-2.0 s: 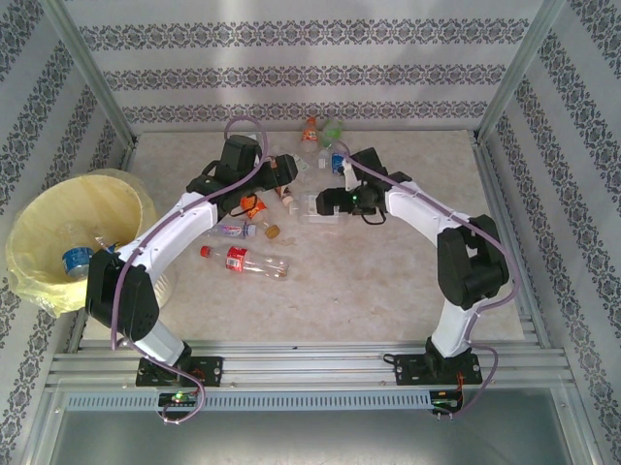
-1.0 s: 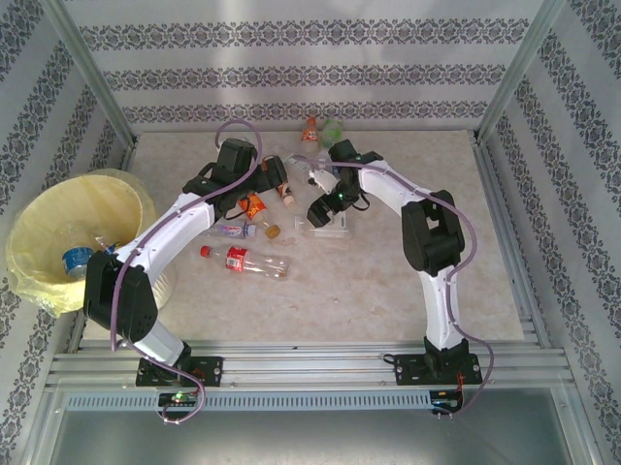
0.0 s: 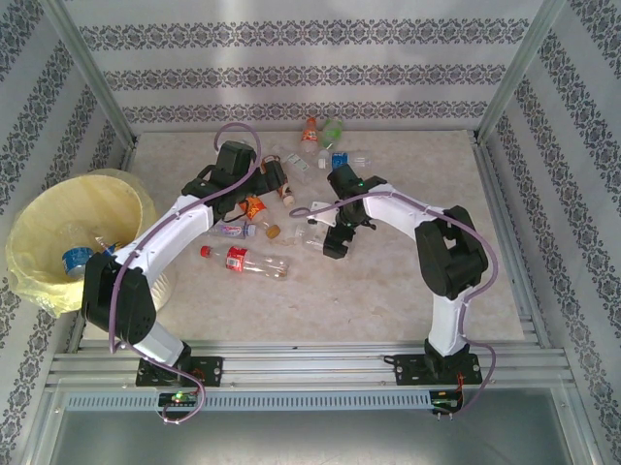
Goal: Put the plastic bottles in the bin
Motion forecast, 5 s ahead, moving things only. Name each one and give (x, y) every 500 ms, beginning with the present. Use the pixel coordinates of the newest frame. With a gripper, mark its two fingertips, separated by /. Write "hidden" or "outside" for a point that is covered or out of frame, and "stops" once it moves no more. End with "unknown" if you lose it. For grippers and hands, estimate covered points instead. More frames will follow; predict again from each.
clear square bottle with white label: (321, 237) (322, 238) (318, 222) (312, 201) (307, 186) (301, 179) (282, 167) (257, 153) hidden hidden hidden
robot's left gripper: (244, 185)/(276, 174) (244, 188)/(276, 177) (265, 184)/(294, 177) (292, 186)/(313, 182) (307, 186)/(322, 184) (302, 178)/(315, 175) (271, 167)/(286, 163) (229, 145)/(250, 142) (128, 132)/(156, 126) (29, 166)/(57, 154) (36, 212)/(64, 193)
robot's right gripper: (329, 250)/(337, 223) (336, 252)/(342, 230) (326, 229)/(341, 209) (315, 211)/(332, 193) (307, 209)/(323, 192) (311, 204)/(333, 184) (347, 173)/(378, 163) (372, 159)/(405, 160) (366, 160)/(398, 161) (360, 159)/(391, 160) (358, 157)/(389, 158)

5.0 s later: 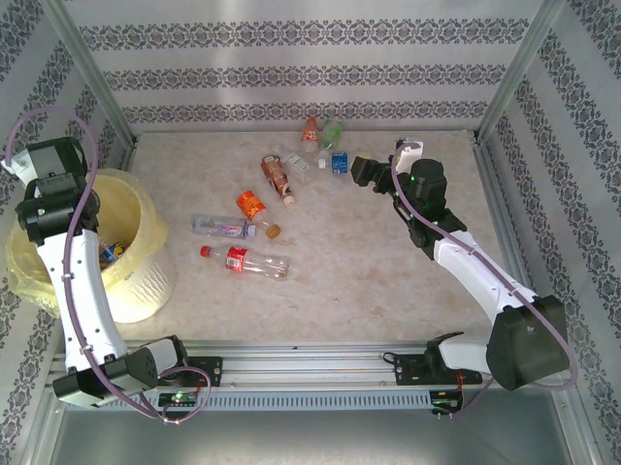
clear square bottle with white label: hidden (110, 250) (109, 248) (111, 244) (113, 239) (114, 237) (114, 237) (114, 237) (114, 237) hidden hidden
clear bottle with purple label: (222, 228) (222, 228) (222, 228) (222, 228) (222, 228) (222, 227) (225, 223) (232, 200) (220, 165) (174, 137) (116, 157)
orange-label bottle with gold cap: (257, 213) (257, 213) (257, 213) (257, 213) (257, 213) (257, 213) (260, 213) (269, 210) (270, 210) (268, 211) (262, 214)
robot's left gripper: (36, 211)/(64, 193) (54, 213)/(92, 184) (102, 192)/(140, 167) (195, 167)/(232, 151) (214, 198)/(242, 176) (207, 231)/(226, 205) (215, 230)/(227, 212) (225, 210)/(235, 199) (220, 161)/(233, 152) (158, 130)/(177, 123) (93, 155)/(118, 145)
robot's right gripper: (358, 157)/(389, 158) (359, 159)/(390, 161) (367, 158)/(398, 164) (376, 161)/(408, 169) (382, 167)/(415, 174) (385, 171)/(418, 178) (391, 175)/(425, 181) (392, 176)/(427, 183) (390, 177)/(424, 183) (387, 168)/(420, 175) (381, 168)/(412, 177)

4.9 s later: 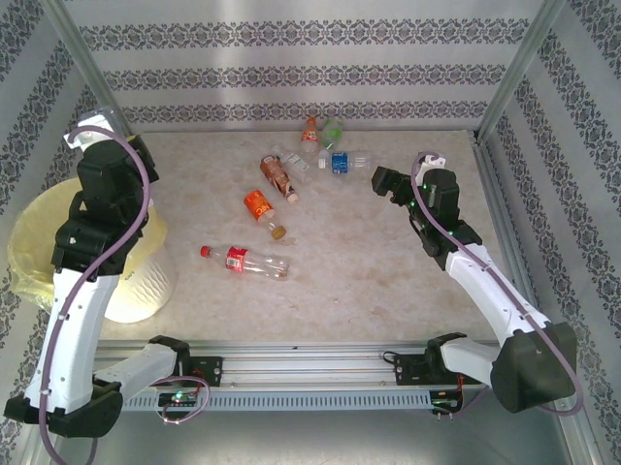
clear bottle with purple label: (123, 150) (85, 186) (99, 197) (112, 208) (117, 212) stops
orange-label bottle with gold cap: (263, 213) (256, 218) (253, 220) (250, 223) (250, 224) (250, 224) (250, 224) (250, 224) (250, 224) (255, 219) (252, 209)
robot's left gripper: (104, 152)/(129, 142) (60, 183)/(82, 170) (94, 198)/(130, 177) (115, 191)/(147, 167) (181, 166)/(213, 151) (230, 159)/(264, 147) (243, 187)/(274, 173) (224, 217)/(252, 197) (231, 225)/(249, 207) (243, 219)/(255, 207) (244, 206)/(257, 195)
robot's right gripper: (382, 169)/(413, 177) (379, 167)/(410, 175) (379, 165)/(410, 174) (381, 165)/(412, 174) (381, 165)/(412, 174) (383, 167)/(414, 176) (393, 176)/(425, 184) (396, 178)/(429, 185) (409, 180)/(444, 189) (402, 188)/(437, 195) (365, 196)/(399, 190)

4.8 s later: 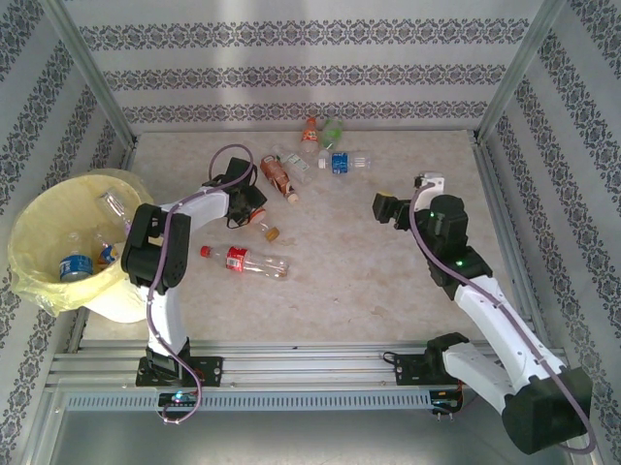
orange-label bottle with gold cap: (255, 216) (246, 195) (233, 177) (178, 158) (98, 164) (22, 200) (55, 230) hidden hidden hidden hidden
cola bottle with red cap and label: (246, 262) (246, 262) (246, 262) (246, 262) (246, 262) (246, 262) (246, 262) (246, 262) (246, 262) (248, 259) (267, 242)
robot's left gripper: (245, 214)/(258, 202) (240, 187)/(254, 175) (218, 160)/(232, 148) (166, 126)/(188, 116) (74, 132)/(102, 122) outside/(24, 206) (9, 229)/(47, 198) (100, 185)/(138, 160) (171, 161)/(196, 137) (195, 155)/(220, 133) (213, 149)/(240, 129)
robot's right gripper: (380, 193)/(415, 193) (345, 201)/(377, 189) (320, 211)/(348, 188) (312, 206)/(340, 183) (310, 192)/(340, 170) (306, 184)/(336, 164) (307, 183)/(338, 163) (281, 233)/(300, 208) (264, 272)/(275, 244) (270, 278)/(277, 257) (286, 266)/(295, 249)

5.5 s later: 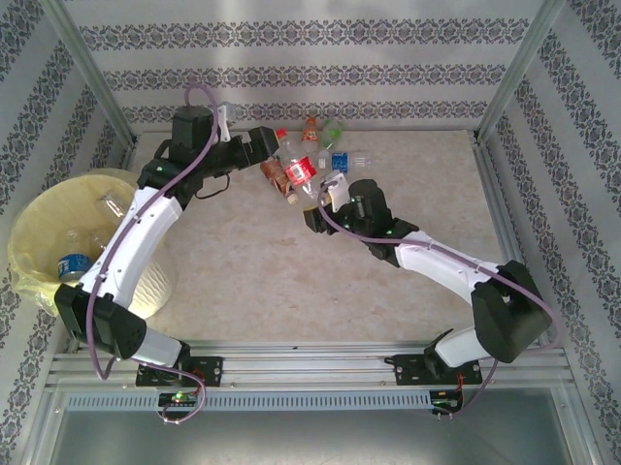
cola bottle with red cap and label: (301, 171) (294, 165) (287, 158) (273, 152) (216, 143) (112, 149) (78, 205) (86, 228) (91, 223) (96, 219) (101, 217)
robot's left gripper: (247, 152)/(275, 141) (286, 164)/(311, 157) (291, 160)/(311, 154) (277, 152)/(292, 149) (216, 144)/(237, 141) (125, 134)/(153, 129) (35, 205)/(60, 188) (51, 225)/(88, 195) (61, 209)/(96, 179) (73, 219)/(104, 189) (79, 214)/(101, 196)
robot's right gripper: (306, 211)/(322, 201) (292, 197)/(307, 190) (286, 197)/(300, 191) (285, 199)/(308, 183) (312, 184)/(342, 172) (313, 183)/(344, 173) (309, 176)/(339, 167) (307, 176)/(337, 168) stops

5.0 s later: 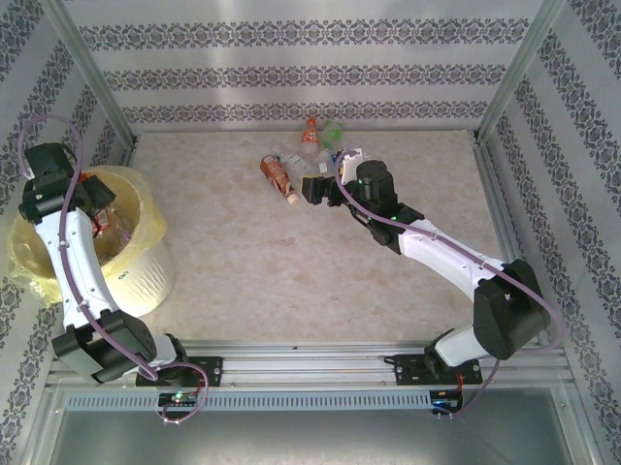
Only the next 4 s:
robot's left gripper: (79, 214)/(101, 196) (82, 216)/(101, 201) (72, 200)/(104, 172) (175, 164)/(207, 147) (210, 161)/(240, 145) (213, 165)/(243, 149) (215, 172)/(244, 156) (224, 178)/(251, 162) (265, 173)/(287, 162)
robot's right gripper: (306, 178)/(336, 171) (306, 178)/(336, 171) (312, 164)/(342, 158) (286, 180)/(312, 178) (279, 186)/(304, 186) (278, 193)/(292, 193) (276, 197)/(286, 196) (286, 199)/(296, 198) (280, 193)/(288, 192)

